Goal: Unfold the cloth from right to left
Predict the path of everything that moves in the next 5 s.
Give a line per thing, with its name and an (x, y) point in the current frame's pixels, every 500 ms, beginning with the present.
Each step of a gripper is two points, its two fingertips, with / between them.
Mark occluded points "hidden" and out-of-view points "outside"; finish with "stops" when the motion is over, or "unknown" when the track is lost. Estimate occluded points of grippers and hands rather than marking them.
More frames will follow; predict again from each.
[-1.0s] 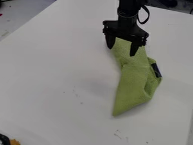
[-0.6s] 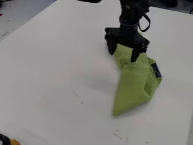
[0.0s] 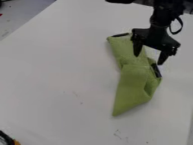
green cloth: (135, 74) (135, 74) (135, 74) (134, 74) (134, 74) (132, 76) (127, 82) (124, 83) stops
black robot gripper: (136, 56)/(159, 64) (140, 65)/(164, 72) (136, 73)/(158, 79) (138, 74)/(150, 77) (140, 75)/(145, 76) (126, 64)/(132, 65) (105, 75)/(111, 76) (92, 89)/(98, 89) (89, 84)/(100, 86) (89, 65)/(111, 72) (105, 61)/(127, 70)

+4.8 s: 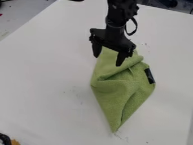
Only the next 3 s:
green cloth: (122, 83) (122, 83) (122, 83) (122, 83) (121, 82) (117, 83) (112, 85)
black robot gripper: (96, 58)/(118, 66) (114, 64)/(135, 73) (111, 62)/(130, 71) (112, 63)/(121, 67) (101, 55)/(107, 58) (87, 59)/(93, 61) (73, 71)/(79, 72)

